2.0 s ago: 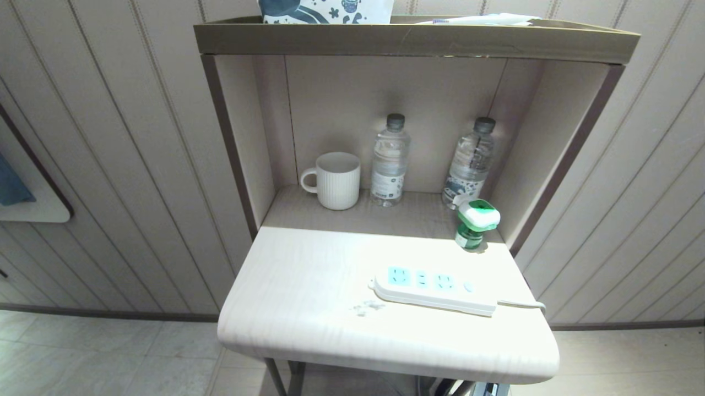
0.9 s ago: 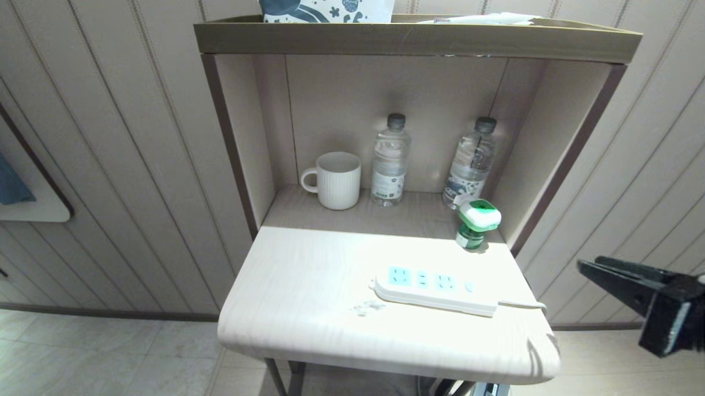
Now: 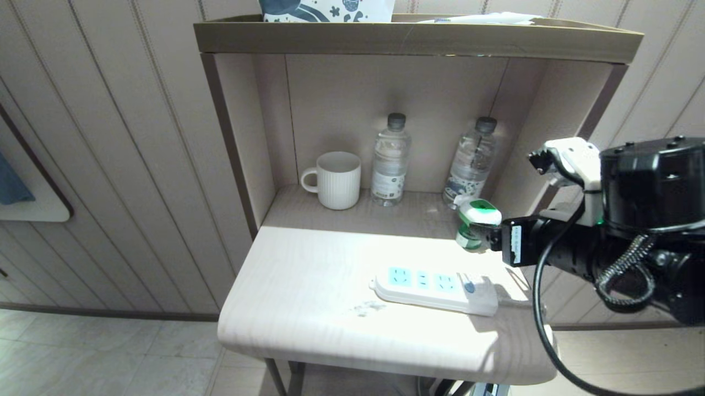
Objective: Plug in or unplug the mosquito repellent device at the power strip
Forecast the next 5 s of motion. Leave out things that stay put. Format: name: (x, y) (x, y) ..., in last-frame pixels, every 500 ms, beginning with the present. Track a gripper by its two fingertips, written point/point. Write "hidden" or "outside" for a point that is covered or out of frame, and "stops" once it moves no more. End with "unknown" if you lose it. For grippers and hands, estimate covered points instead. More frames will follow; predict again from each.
robot's right gripper: (469, 225)/(528, 217) (462, 218)/(519, 213) (453, 212)/(507, 204) (451, 216)/(502, 209) (451, 209)/(502, 207) (451, 211)/(501, 210) (449, 209)/(499, 208) (444, 216)/(494, 214) (444, 209)/(495, 203) (441, 214)/(492, 207) (439, 210)/(489, 204)

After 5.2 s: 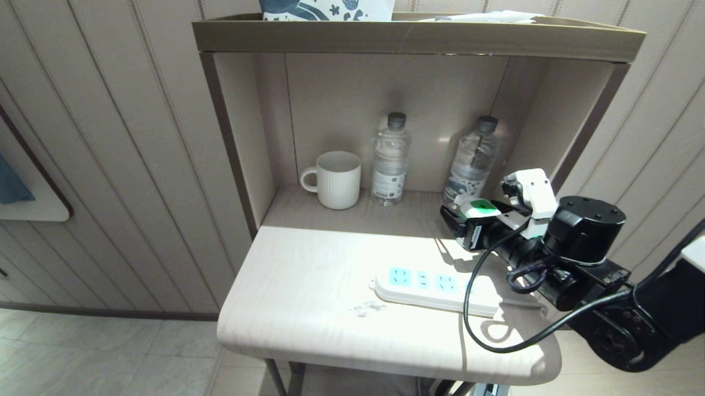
green and white mosquito repellent device: (475, 223) (475, 223) (474, 221) (485, 221) (504, 221) (568, 231) (665, 315) (663, 320) (636, 337) (604, 339) (568, 343)
white power strip: (435, 290) (435, 290) (435, 290) (435, 290) (435, 290) (435, 290) (435, 290) (435, 291) (434, 293) (426, 314) (417, 335)
robot's right gripper: (438, 209)/(488, 202) (435, 206)/(484, 200) (448, 201)/(478, 199) (449, 207)/(477, 204) (474, 201)/(506, 197) (519, 207)/(556, 201) (595, 295)/(631, 281) (597, 305)/(633, 290) (571, 328)/(601, 305) (536, 334)/(562, 307) (503, 333)/(528, 305)

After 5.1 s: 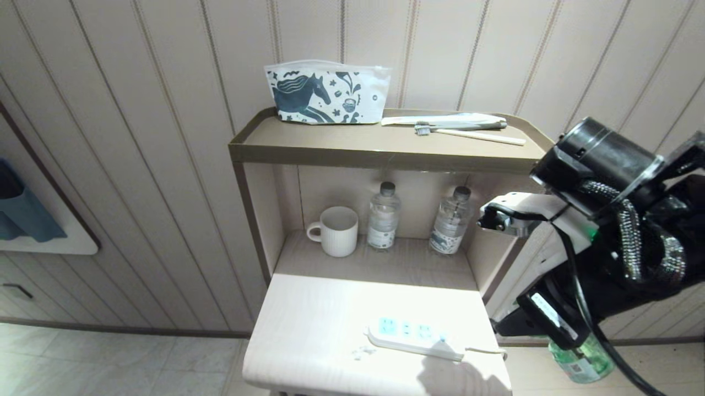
green and white mosquito repellent device: (563, 343) (550, 344) (536, 346) (511, 348) (468, 328) (442, 333) (440, 344) (447, 350) (433, 351) (427, 346) (426, 342)
white power strip: (416, 338) (414, 345) (411, 353) stops
robot's right gripper: (501, 334)/(525, 306) (491, 339)/(515, 311) (490, 344)/(514, 316) (458, 344)/(476, 313) (436, 339)/(446, 307) (397, 340)/(408, 314) (412, 354)/(419, 323) (418, 366)/(423, 334) (404, 361)/(410, 332) (404, 362)/(410, 333) (402, 353)/(406, 325)

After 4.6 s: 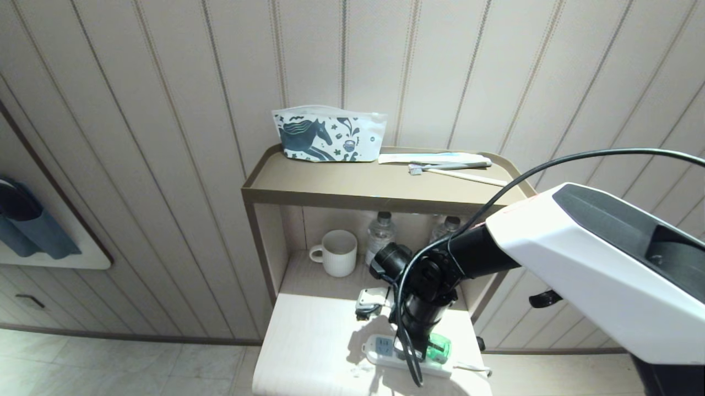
green and white mosquito repellent device: (426, 345) (427, 341) (433, 348) (426, 341) (425, 340) (424, 341) (422, 343) (421, 345) (420, 346) (419, 348) (409, 348)
robot's right gripper: (401, 357)/(407, 329) (404, 355)/(407, 327) (409, 363)/(411, 333) (404, 359)/(406, 329) (403, 356)/(405, 327) (400, 358)/(401, 329) (400, 361)/(401, 331) (400, 363)/(401, 334) (395, 366)/(396, 337) (393, 370)/(397, 341) (384, 371)/(389, 342)

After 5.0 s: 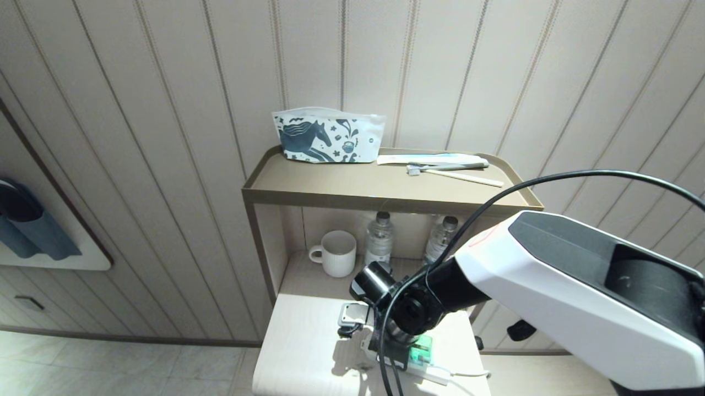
robot's right gripper: (384, 371)/(389, 342) (386, 365)/(393, 337) (394, 366)/(402, 339) (396, 369)/(405, 342) (396, 370)/(406, 343) (396, 372)/(409, 339) (392, 375)/(408, 332) (389, 363)/(408, 316) (393, 347)/(414, 298) (432, 332)/(450, 290) (474, 300)/(475, 299)

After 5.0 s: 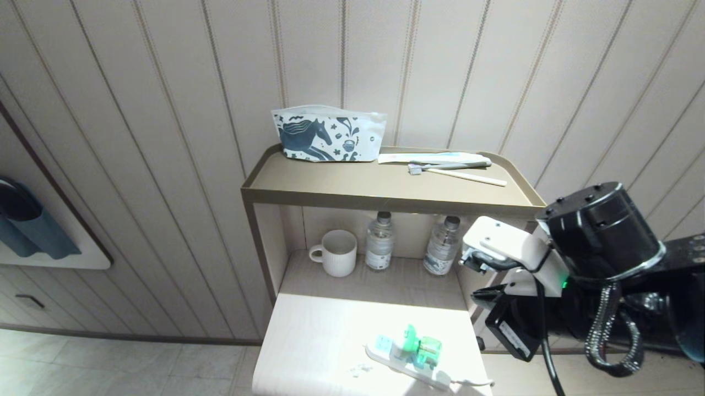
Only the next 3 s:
robot's right gripper: (474, 300)/(475, 299) (514, 302)/(515, 301) (621, 309)/(624, 309) outside outside outside outside

